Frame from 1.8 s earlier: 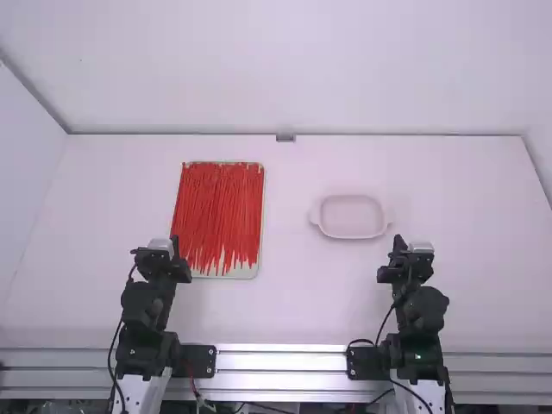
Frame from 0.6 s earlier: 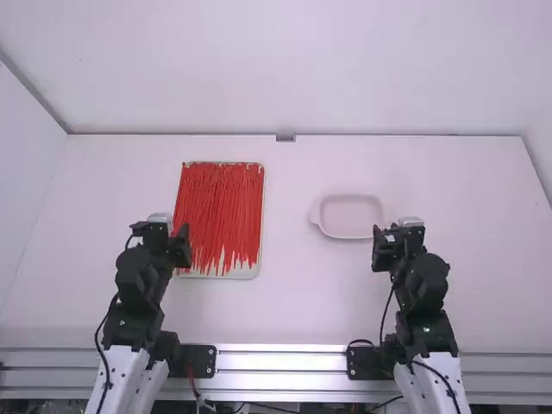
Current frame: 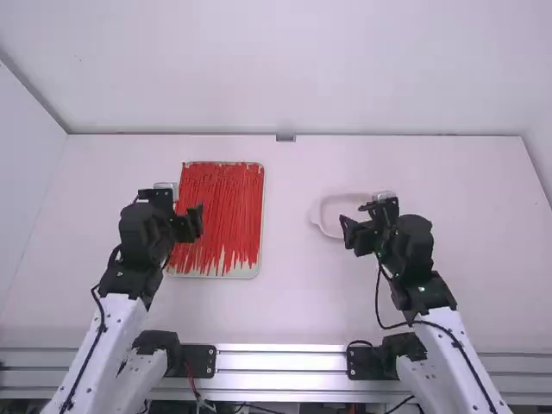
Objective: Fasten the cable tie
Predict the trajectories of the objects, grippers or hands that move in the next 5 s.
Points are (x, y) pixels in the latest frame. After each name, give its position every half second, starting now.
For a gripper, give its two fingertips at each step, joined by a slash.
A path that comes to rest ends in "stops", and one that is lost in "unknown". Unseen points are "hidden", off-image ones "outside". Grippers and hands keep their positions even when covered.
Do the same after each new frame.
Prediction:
robot's left gripper: (174, 206)/(202, 206) (173, 180)/(208, 178) (169, 170)/(203, 165) (171, 165)/(203, 160) (178, 170)/(208, 164) (183, 177)/(211, 171) (188, 169)/(206, 165) (189, 172)/(204, 168) (192, 179)/(205, 176) (191, 180)/(202, 177) (192, 179)/(199, 177)
robot's right gripper: (340, 217)/(367, 210) (319, 204)/(349, 190) (317, 209)/(346, 193) (311, 197)/(337, 183) (302, 192)/(327, 178) stops

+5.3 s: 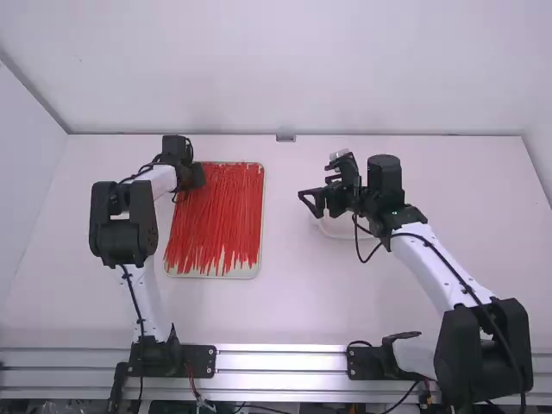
red cable tie: (179, 215) (180, 215) (180, 215) (181, 213) (184, 198) (188, 175) (194, 177) (211, 180) (232, 182) (253, 184) (259, 182)
robot's left gripper: (193, 179)/(198, 178) (194, 179)/(197, 178) (195, 179)/(196, 178) (196, 174)/(197, 174) (198, 152)/(198, 152) (192, 124)/(192, 124) (197, 120)/(197, 120) (202, 143)/(202, 143) (228, 132)/(228, 132) (268, 136)/(268, 136) (272, 136)/(272, 136)
robot's right gripper: (299, 194)/(324, 179) (299, 194)/(324, 179) (299, 194)/(324, 180) (298, 195)/(323, 180) (298, 194)/(323, 179) (298, 187)/(324, 171) (298, 179)/(323, 164) (284, 178)/(309, 162) (268, 182)/(290, 159) (254, 187)/(273, 156) (257, 183)/(265, 165)

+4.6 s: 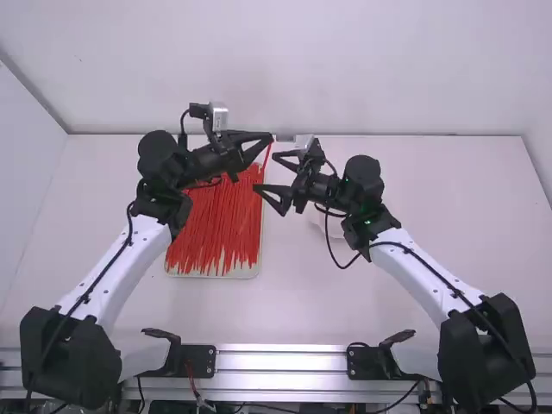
red cable tie: (257, 185) (260, 181) (269, 178) (285, 178) (291, 186) (287, 196) (284, 196) (285, 189) (286, 180) (283, 157) (280, 148)
robot's left gripper: (271, 136)/(271, 136) (272, 136)/(272, 136) (271, 133)/(273, 135) (245, 128)/(252, 150) (270, 134)/(268, 166) (284, 151)/(280, 175) (291, 161)/(288, 177) (290, 164)/(290, 164) (291, 159)/(291, 159) (283, 130)/(283, 130) (282, 112)/(282, 112)
robot's right gripper: (254, 187)/(272, 157) (258, 182)/(264, 167) (264, 172)/(264, 172) (293, 166)/(293, 166) (289, 178)/(289, 178) (287, 189)/(287, 189) (281, 191)/(281, 191) (281, 194)/(282, 186) stops

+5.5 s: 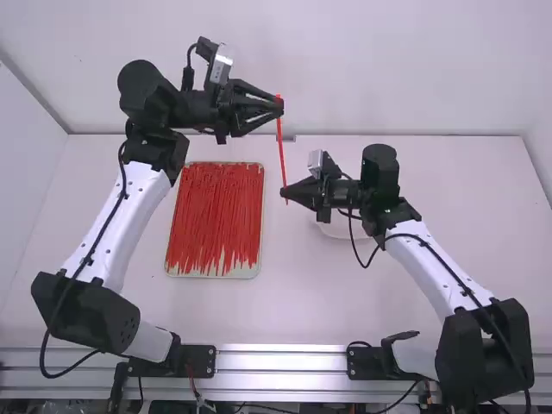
red cable tie: (282, 149) (308, 124) (341, 90) (340, 81) (340, 93) (333, 104) (310, 114) (306, 116) (302, 118) (300, 118) (288, 116)
robot's left gripper: (282, 104)/(282, 109) (279, 89)/(286, 120) (272, 78)/(286, 107) (263, 69)/(284, 96) (263, 71)/(284, 94) (277, 67)/(295, 88) (280, 62)/(293, 78) (280, 59)/(293, 75) (288, 65)/(294, 73) (289, 67)/(289, 67) (286, 67)/(286, 67)
robot's right gripper: (281, 193)/(281, 193) (300, 168)/(300, 168) (327, 136)/(327, 136) (342, 128)/(342, 128) (349, 141)/(349, 141) (340, 150)/(340, 150) (323, 159)/(323, 159) (323, 160)/(323, 160) (316, 162)/(316, 162) (316, 162)/(316, 162) (299, 164)/(315, 161)

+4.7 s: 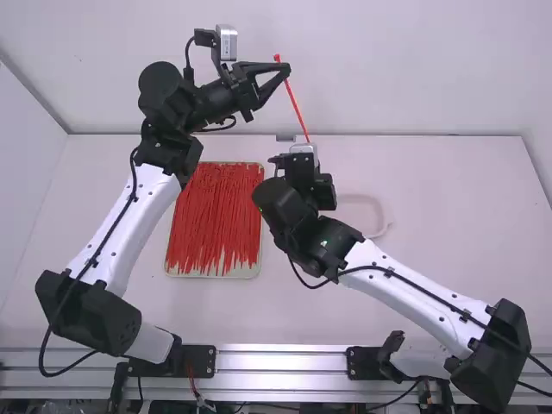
red cable tie: (299, 117) (280, 115) (260, 129) (266, 140) (271, 151) (274, 152) (277, 151) (278, 141) stops
robot's left gripper: (289, 67)/(289, 67) (271, 66)/(271, 66) (257, 83)/(257, 83) (264, 105)/(264, 105) (277, 115)/(277, 115) (280, 111)/(280, 111) (281, 105)/(281, 112) (281, 97)/(281, 102) (280, 93)/(281, 102) stops
robot's right gripper: (316, 162)/(316, 162) (283, 172)/(308, 160) (273, 172)/(305, 144) (298, 148)/(319, 114) (287, 150)/(291, 119) (271, 155)/(271, 145) (273, 145)/(273, 145) (274, 140)/(274, 140) stops

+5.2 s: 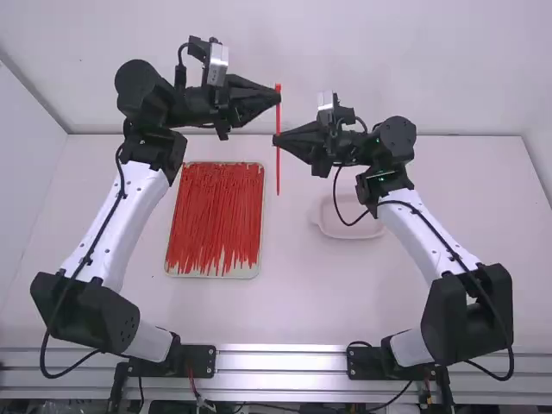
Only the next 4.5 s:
red cable tie: (278, 140) (278, 141) (272, 132) (265, 121) (263, 116) (267, 116) (272, 129) (273, 147) (273, 152) (273, 153)
robot's left gripper: (280, 94)/(280, 98) (280, 96)/(280, 96) (273, 84)/(273, 84) (254, 68)/(254, 68) (248, 61)/(248, 61) (252, 56)/(252, 56) (264, 72)/(264, 72) (268, 94)/(268, 94) (269, 97)/(269, 97) (269, 99)/(269, 99)
robot's right gripper: (274, 140)/(274, 140) (274, 139)/(274, 139) (276, 160)/(279, 120) (281, 163)/(283, 122) (295, 164)/(299, 115) (291, 173)/(291, 121) (291, 180)/(290, 131) (290, 195)/(285, 149) (277, 204)/(272, 171) (276, 195)/(274, 181)

